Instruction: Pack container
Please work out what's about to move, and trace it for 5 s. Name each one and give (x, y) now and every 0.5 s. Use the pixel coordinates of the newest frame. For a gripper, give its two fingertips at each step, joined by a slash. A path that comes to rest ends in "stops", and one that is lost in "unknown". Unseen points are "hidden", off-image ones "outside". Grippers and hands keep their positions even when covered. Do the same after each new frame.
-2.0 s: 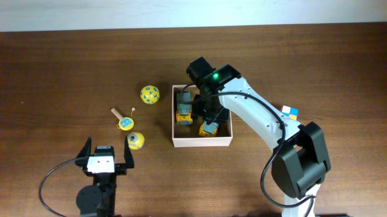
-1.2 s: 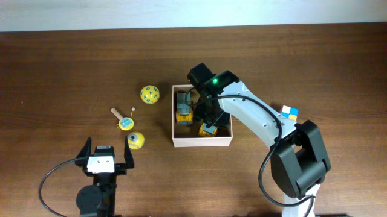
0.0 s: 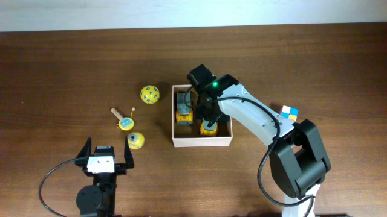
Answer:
yellow and grey toy truck: (209, 121) (213, 120) (213, 122) (213, 122) (213, 120) (215, 112) (218, 109) stops
robot's right gripper: (203, 115)/(218, 118) (209, 111)/(221, 112) (206, 115)/(219, 118) (208, 119)/(219, 121) (207, 115)/(216, 117) (211, 103)/(220, 104) (207, 101)/(226, 102) (204, 92)/(224, 92) (201, 100)/(204, 100) (203, 104)/(205, 104) (203, 107)/(205, 106)

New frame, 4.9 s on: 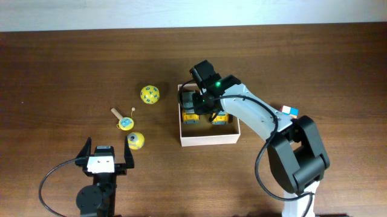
robot's right gripper: (203, 107)/(205, 106) (205, 105)/(207, 104) (209, 103)/(211, 103) (210, 106)/(213, 105) (207, 112)/(210, 111) (210, 110)/(214, 109) (211, 111)/(215, 109) (202, 103)/(210, 100) (220, 102)/(234, 99) (274, 97)/(291, 99) (277, 117)/(301, 123)

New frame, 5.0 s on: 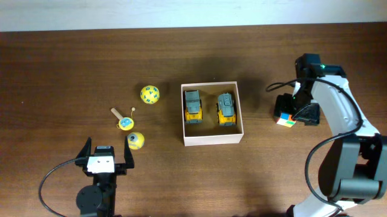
multicoloured puzzle cube: (287, 116) (287, 116) (287, 116) (287, 116) (285, 116) (282, 116) (277, 109) (269, 92) (242, 90) (216, 93) (210, 95)
robot's right gripper: (277, 117)/(301, 123) (276, 105)/(300, 112) (275, 107)/(295, 112) (273, 111)/(293, 114) (272, 116)/(288, 118) (274, 114)/(285, 116) (273, 111)/(285, 113) (271, 89)/(283, 89) (226, 91)/(238, 88) (204, 91)/(217, 89) (202, 97)/(215, 95)

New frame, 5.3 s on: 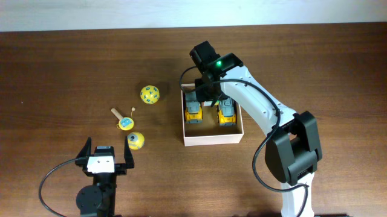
robot's left gripper: (92, 138)/(125, 137) (92, 138)/(125, 137) (92, 138)/(125, 137) (92, 138)/(125, 137) (92, 138)/(125, 137) (92, 138)/(125, 137) (98, 137)/(131, 138) (95, 126)/(130, 130) (119, 115)/(145, 116) (129, 113)/(152, 113) (133, 83)/(158, 93)
robot's right gripper: (202, 97)/(215, 96) (202, 96)/(216, 95) (202, 95)/(217, 94) (206, 96)/(225, 95) (272, 76)/(303, 86) (297, 82)/(328, 96) stops

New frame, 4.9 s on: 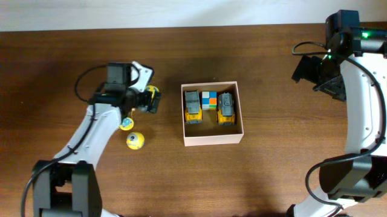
yellow ball with blue markings: (150, 95) (150, 95) (150, 94) (150, 93) (149, 87) (147, 81) (164, 93) (184, 111) (197, 121) (204, 126) (207, 130)
robot's left gripper: (133, 87)/(158, 97) (132, 92)/(156, 101) (136, 88)/(161, 97) (144, 90)/(157, 95) (144, 93)/(156, 97) (138, 79)/(152, 84) (165, 97)/(178, 105) (185, 108)/(196, 118) (188, 116)/(199, 125) (185, 113)/(205, 131) (190, 96)/(211, 117)

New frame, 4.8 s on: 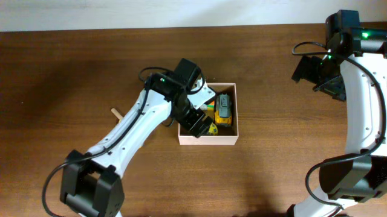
yellow ball with blue markings: (209, 129) (205, 131) (199, 131) (192, 130) stops
yellow ball with grey eye: hidden (135, 140) (135, 140) (135, 140) (135, 140) (135, 140) (135, 139) (137, 132) (147, 106) hidden hidden
robot's left gripper: (188, 111)/(208, 129) (181, 75)/(208, 107) (108, 80)/(146, 89) (115, 108)/(145, 110) (124, 137)/(152, 139) (128, 142)/(155, 144) (129, 144)/(145, 144) (132, 140)/(143, 141) (143, 106)/(155, 107) (185, 103)/(196, 109) (206, 113)/(215, 121)

